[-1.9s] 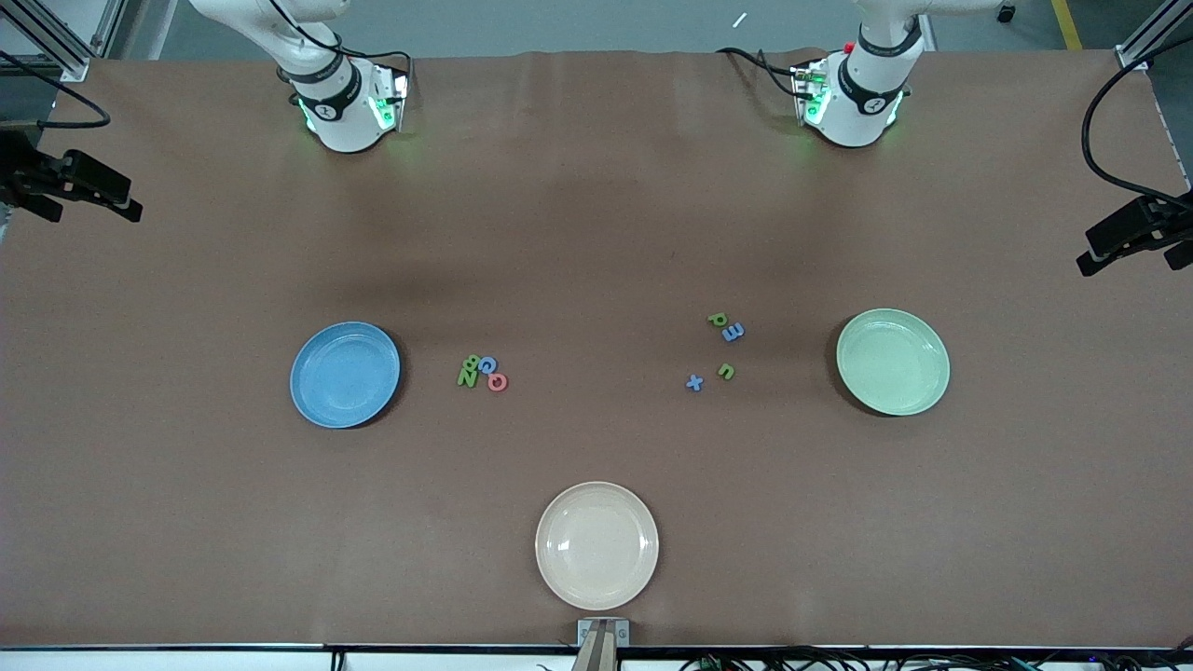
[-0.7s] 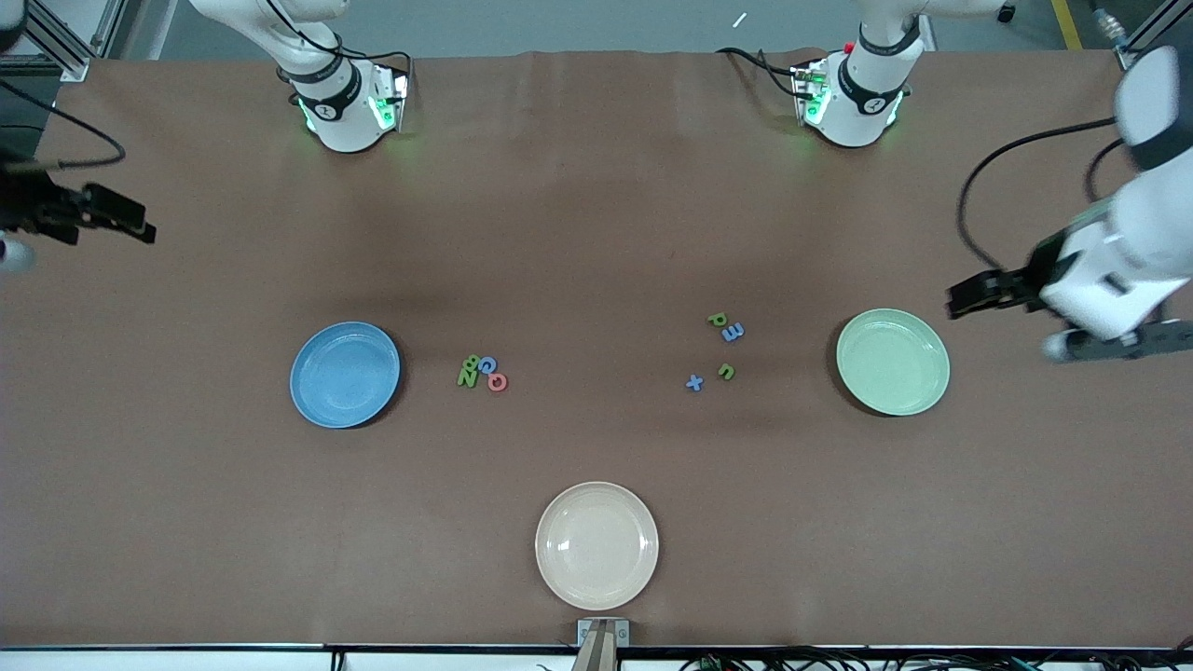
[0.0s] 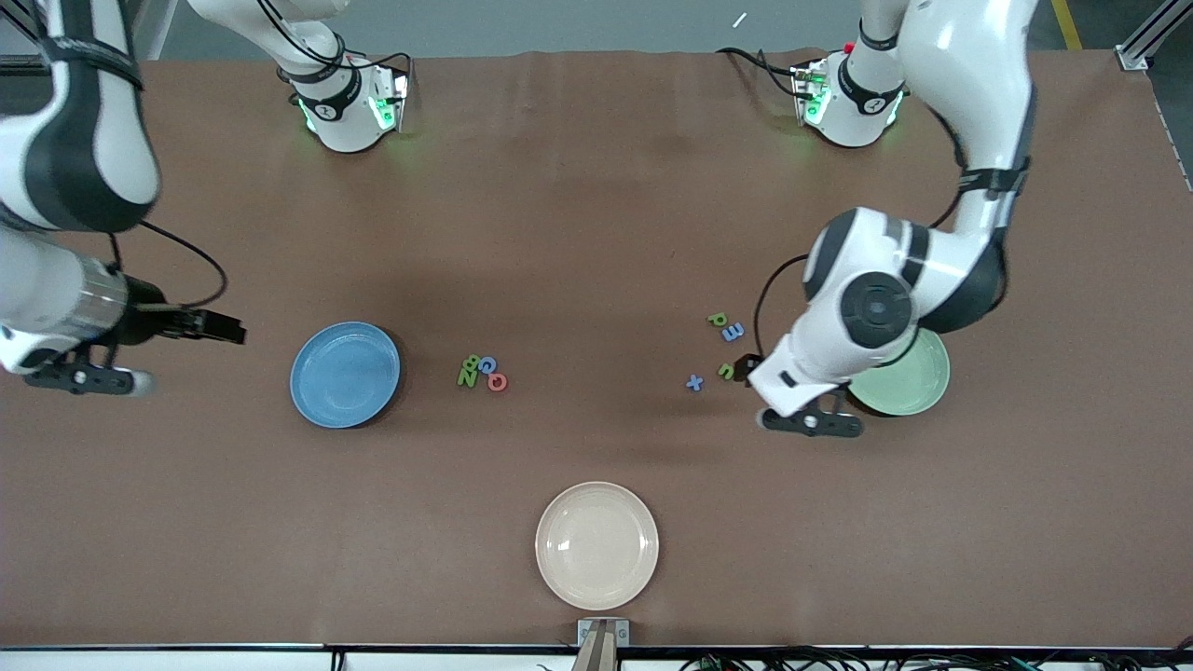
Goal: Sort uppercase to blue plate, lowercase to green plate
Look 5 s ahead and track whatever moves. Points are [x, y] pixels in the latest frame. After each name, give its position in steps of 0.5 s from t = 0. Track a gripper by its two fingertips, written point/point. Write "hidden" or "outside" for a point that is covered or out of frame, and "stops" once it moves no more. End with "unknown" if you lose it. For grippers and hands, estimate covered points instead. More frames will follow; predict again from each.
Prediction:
robot's left gripper: [749, 381]/[807, 387] [714, 370]/[765, 380] [713, 373]/[761, 382] [710, 367]/[754, 376] [715, 368]/[743, 374] [718, 369]/[739, 374] [722, 371]/[735, 374] [758, 362]/[772, 366] [846, 342]/[860, 347] [885, 352]/[899, 356] [885, 348]/[898, 352]
robot's right gripper: [185, 333]/[245, 338] [323, 380]/[377, 387] [394, 393]/[439, 398] [436, 397]/[473, 402] [441, 392]/[474, 396] [443, 389]/[476, 394] [445, 384]/[475, 388] [449, 381]/[479, 385] [458, 381]/[474, 383] [413, 378]/[430, 380] [332, 384]/[350, 384]

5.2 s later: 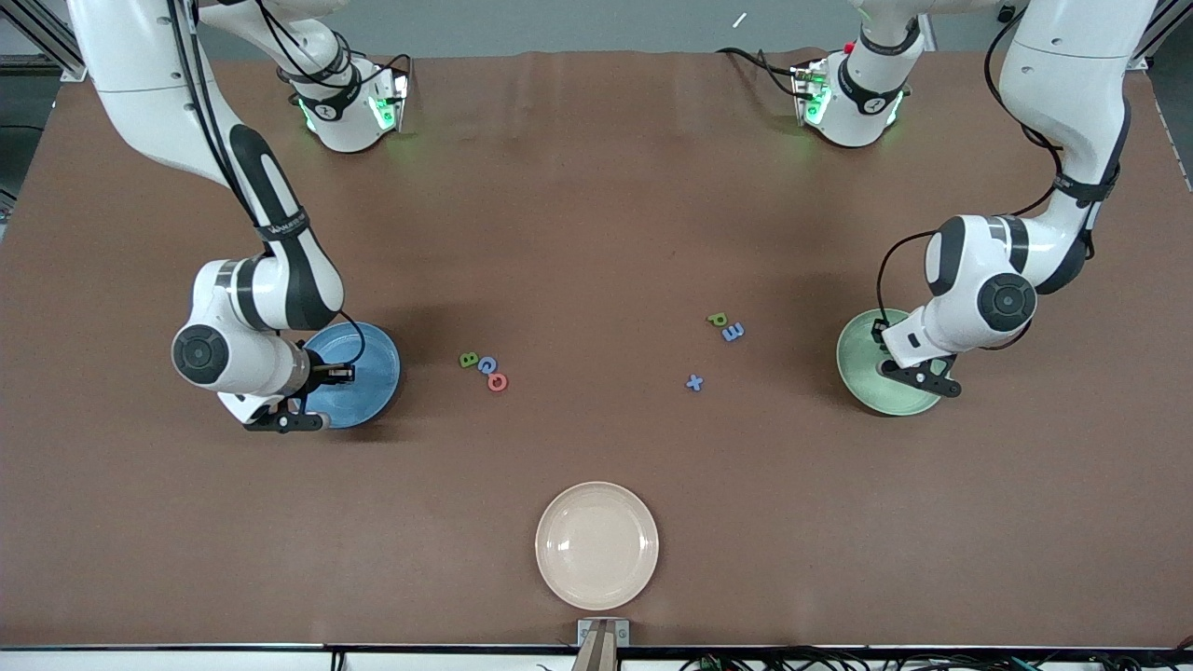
robot's left gripper: [884, 346]/[897, 351] [880, 347]/[908, 357] [836, 352]/[887, 366] [744, 371]/[795, 381] [690, 385]/[738, 397] [675, 383]/[721, 394] [682, 387]/[714, 394] [681, 384]/[709, 391] stops
robot's right gripper: [331, 379]/[348, 379] [326, 370]/[356, 370] [355, 362]/[403, 372] [358, 361]/[399, 385] [408, 355]/[440, 390] [437, 358]/[456, 382] [460, 353]/[478, 377] [463, 352]/[480, 376] [468, 358]/[477, 370] [461, 357]/[469, 367] [406, 362]/[417, 373]

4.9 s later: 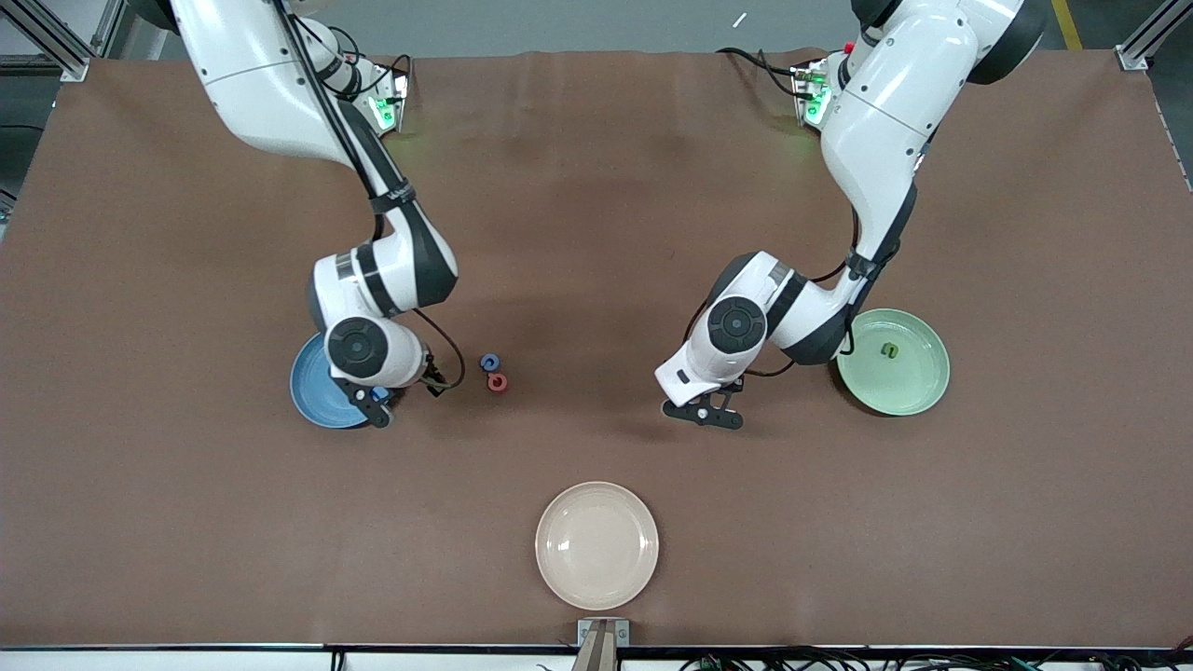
robot's left gripper: [687, 386]/[701, 389] [692, 388]/[706, 391] [761, 388]/[776, 389] [840, 364]/[854, 367] [892, 364]/[907, 368] [900, 368]/[914, 372] [904, 367]/[918, 371] [898, 367]/[925, 374] [868, 372]/[920, 383] [802, 376]/[851, 363] [745, 368]/[787, 345]
robot's right gripper: [420, 360]/[431, 370] [360, 370]/[371, 380] [355, 373]/[366, 382] [357, 369]/[368, 378] [356, 365]/[372, 379] [334, 353]/[374, 385] [410, 355]/[459, 374] [445, 368]/[494, 375] [453, 364]/[501, 368] [468, 356]/[514, 357] [470, 358]/[514, 359]

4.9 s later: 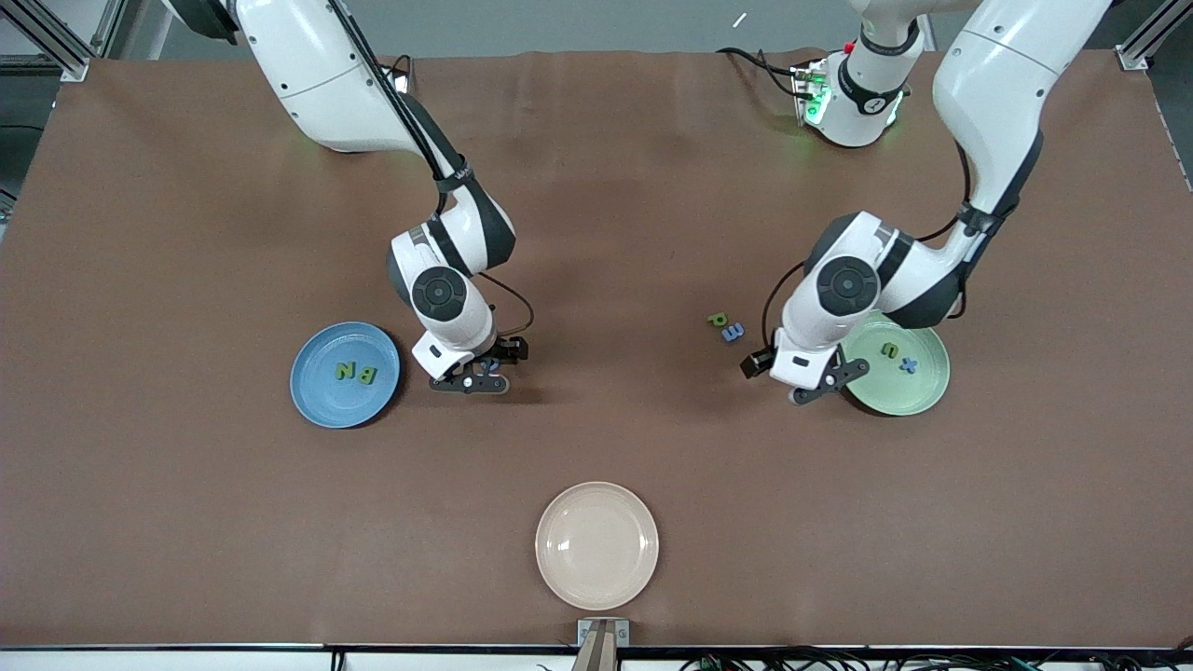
blue uppercase G: [490, 362] [490, 362] [490, 362] hidden hidden hidden [322, 369] hidden hidden hidden hidden
robot's left gripper: [755, 371]/[798, 350] [722, 365]/[762, 342] [717, 355]/[756, 334] [719, 346]/[750, 330] [716, 343]/[746, 328] [717, 342]/[742, 329] [719, 341]/[736, 332] [739, 346]/[757, 337] [804, 357]/[823, 349] [851, 351]/[870, 342] [860, 346]/[877, 334]
robot's right gripper: [470, 358]/[514, 359] [474, 359]/[512, 359] [484, 358]/[502, 359] [459, 357]/[477, 358] [375, 373]/[395, 371] [312, 379]/[330, 376] [310, 366]/[327, 363] [305, 364]/[335, 359] [309, 354]/[360, 352] [416, 360]/[466, 367] [468, 378]/[515, 382]

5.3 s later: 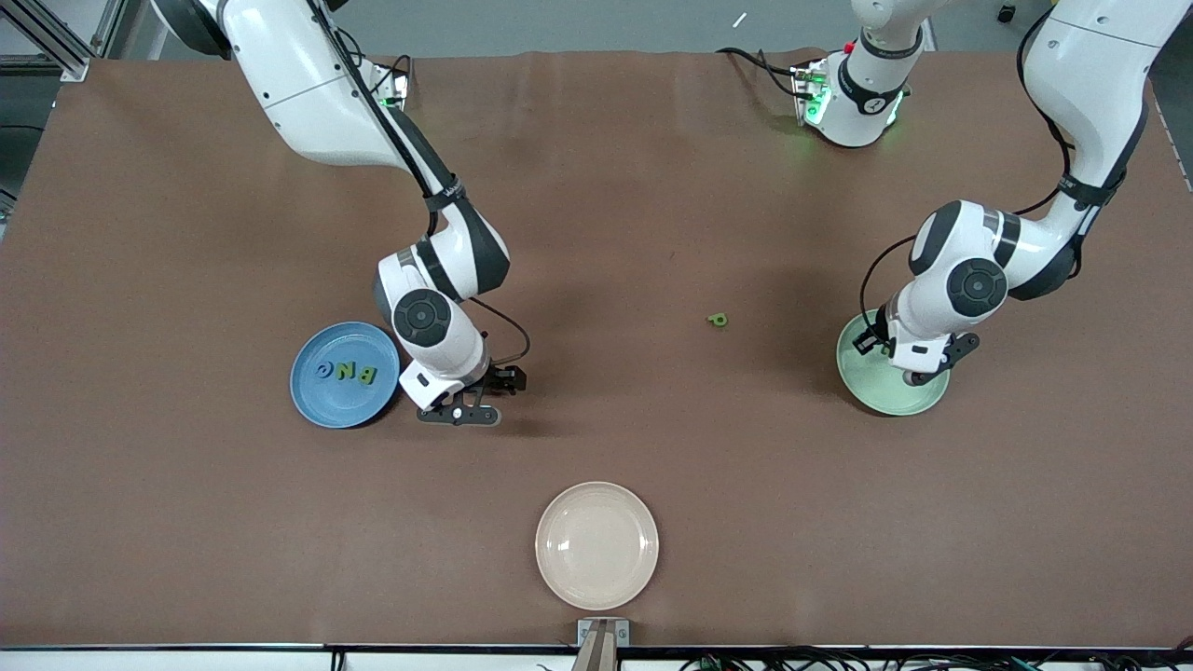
robot's left gripper: [862, 342]/[878, 330] [862, 342]/[878, 331] [862, 341]/[878, 330] [865, 346]/[890, 328] [851, 356]/[893, 330] [769, 339]/[816, 324] [724, 327]/[771, 318] [699, 316]/[746, 314] [700, 315]/[742, 315] stops
robot's right gripper: [465, 389]/[513, 390] [475, 387]/[521, 387] [484, 386]/[514, 386] [489, 386]/[507, 386] [434, 382]/[453, 383] [355, 360]/[375, 360] [346, 350]/[364, 350] [353, 350]/[371, 351] [354, 348]/[372, 348] [355, 350]/[373, 350] [345, 348]/[382, 349]

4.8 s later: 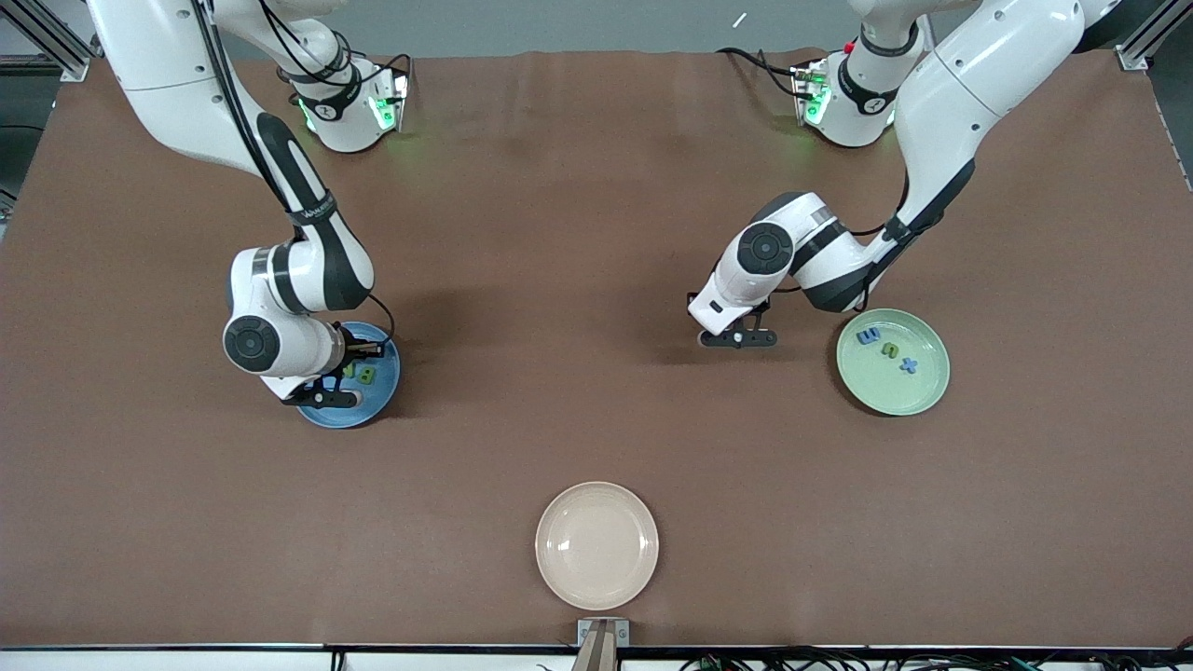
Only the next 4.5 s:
robot's left gripper: [701, 314]/[735, 314] [704, 318]/[732, 317] [705, 318]/[730, 318] [708, 319]/[727, 319] [710, 323]/[729, 324] [738, 359]/[758, 359] [817, 386]/[838, 388] [878, 390]/[899, 394] [875, 383]/[895, 389] [870, 379]/[893, 387]
robot's right gripper: [352, 349]/[377, 350] [329, 343]/[379, 344] [258, 342]/[318, 343] [155, 318]/[222, 324] [92, 311]/[164, 315] [64, 318]/[138, 322] [74, 298]/[146, 301] [70, 287]/[143, 287] [47, 247]/[122, 247] [56, 235]/[129, 235]

